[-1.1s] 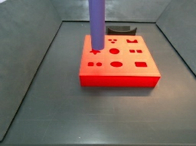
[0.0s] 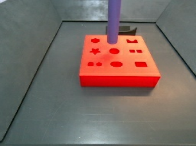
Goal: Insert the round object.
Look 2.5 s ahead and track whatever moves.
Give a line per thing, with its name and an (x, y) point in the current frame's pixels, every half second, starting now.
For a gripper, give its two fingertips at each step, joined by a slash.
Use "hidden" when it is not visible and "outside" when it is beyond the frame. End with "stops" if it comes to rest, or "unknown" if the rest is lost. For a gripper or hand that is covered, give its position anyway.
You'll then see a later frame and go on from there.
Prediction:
purple cylindrical peg: (114, 18) (114, 20) (117, 25) (118, 28) (115, 31) (113, 38)
robot gripper: outside outside (113, 5)/(127, 3) (114, 9)/(128, 7) (111, 11)/(124, 10) (109, 22)/(121, 20)

